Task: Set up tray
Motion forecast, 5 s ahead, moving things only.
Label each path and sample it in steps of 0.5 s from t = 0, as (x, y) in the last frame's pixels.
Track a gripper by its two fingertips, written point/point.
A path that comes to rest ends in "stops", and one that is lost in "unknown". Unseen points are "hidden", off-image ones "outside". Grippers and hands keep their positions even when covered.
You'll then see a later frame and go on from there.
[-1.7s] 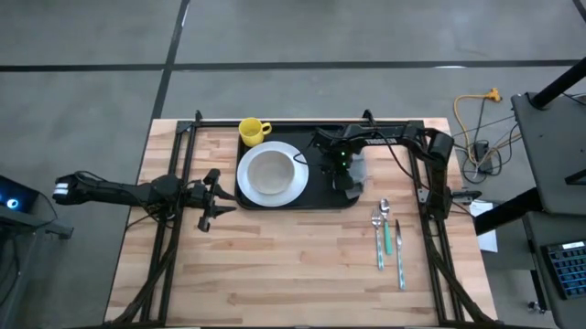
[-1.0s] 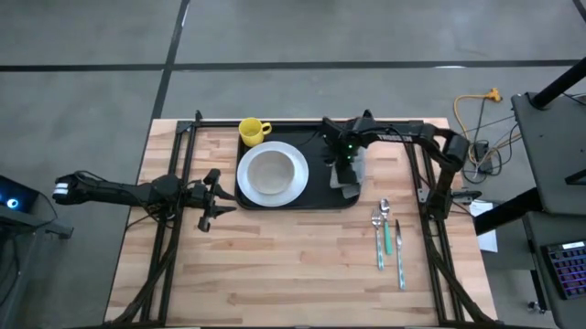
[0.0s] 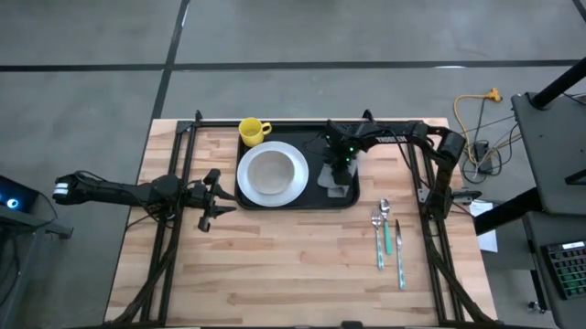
robot's right gripper: (331, 174)/(330, 168) (326, 171)/(326, 165) (333, 184)/(332, 178) (340, 185)/(339, 179) (342, 185)/(342, 183) (347, 189)/(347, 189) (358, 189)/(358, 189) (363, 189)/(363, 189) (365, 194)/(365, 193) (359, 192)/(360, 183) (360, 177)/(362, 168)

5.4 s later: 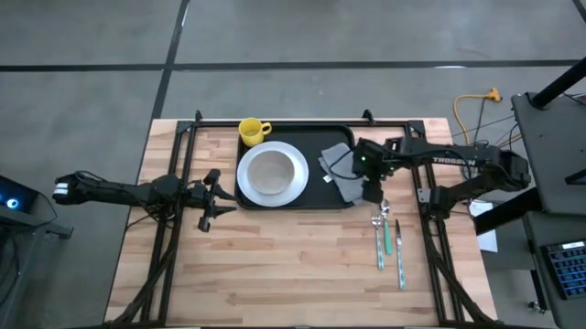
gray cloth napkin: (347, 175) (347, 175) (346, 175) (342, 174) (335, 172) stops
robot's right gripper: (362, 186)/(363, 176) (348, 183)/(347, 174) (343, 183)/(342, 175) (334, 180)/(333, 174) (326, 176)/(328, 172) (323, 173)/(325, 169) (335, 171)/(337, 166) (361, 180)/(364, 178) (380, 198)/(385, 197) (383, 218)/(387, 217) (372, 234)/(377, 233)

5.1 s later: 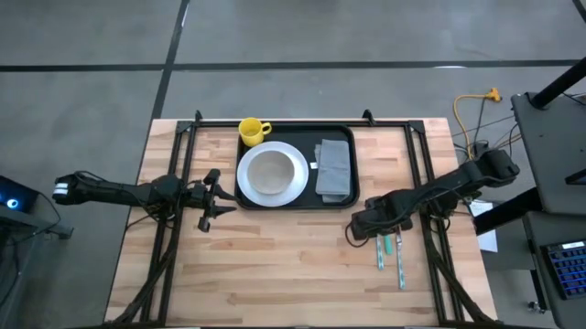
metal fork: (378, 239) (378, 239) (382, 239) (384, 239) (384, 239) (384, 239) (384, 239) (384, 239) (383, 239) (377, 229) (372, 218)
robot's right gripper: (372, 234)/(377, 233) (373, 237)/(377, 237) (371, 239)/(376, 238) (369, 240)/(372, 239) (371, 238)/(376, 238) (377, 233)/(381, 232) (378, 235)/(383, 234) (379, 238)/(383, 237) (380, 239)/(380, 239) (377, 237)/(377, 237) (370, 220)/(370, 220)

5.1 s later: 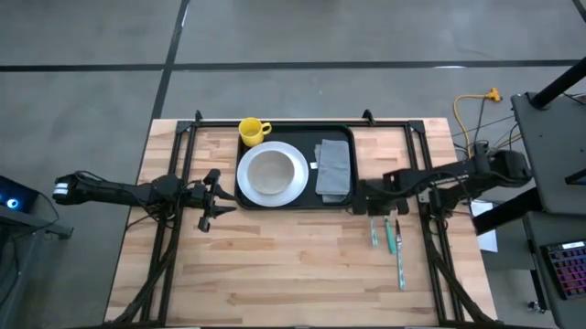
metal fork: (371, 216) (360, 192) (347, 172) (336, 166) (336, 170) stops
robot's right gripper: (369, 216)/(369, 216) (357, 187)/(357, 187) (344, 171)/(344, 171) (333, 164)/(333, 164) (335, 169)/(335, 169) (336, 171)/(336, 171) (334, 171)/(338, 171) (335, 166)/(340, 166) (337, 169)/(340, 168) (343, 184)/(346, 183) (346, 196)/(349, 195)

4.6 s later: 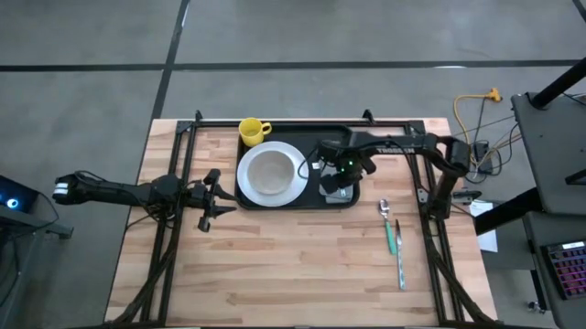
spoon with teal handle: (388, 227) (388, 227) (388, 227) (388, 227) (388, 227) (390, 227) (382, 220) (374, 214) (364, 200) (352, 181) (333, 173)
robot's right gripper: (342, 187)/(346, 186) (351, 199)/(354, 197) (377, 215)/(381, 213) (386, 224)/(389, 223) (386, 227)/(390, 226) (386, 228)/(389, 227) (384, 228)/(385, 228) (374, 221)/(376, 221) (365, 199)/(366, 199) (351, 181)/(352, 181) (330, 173)/(331, 173)

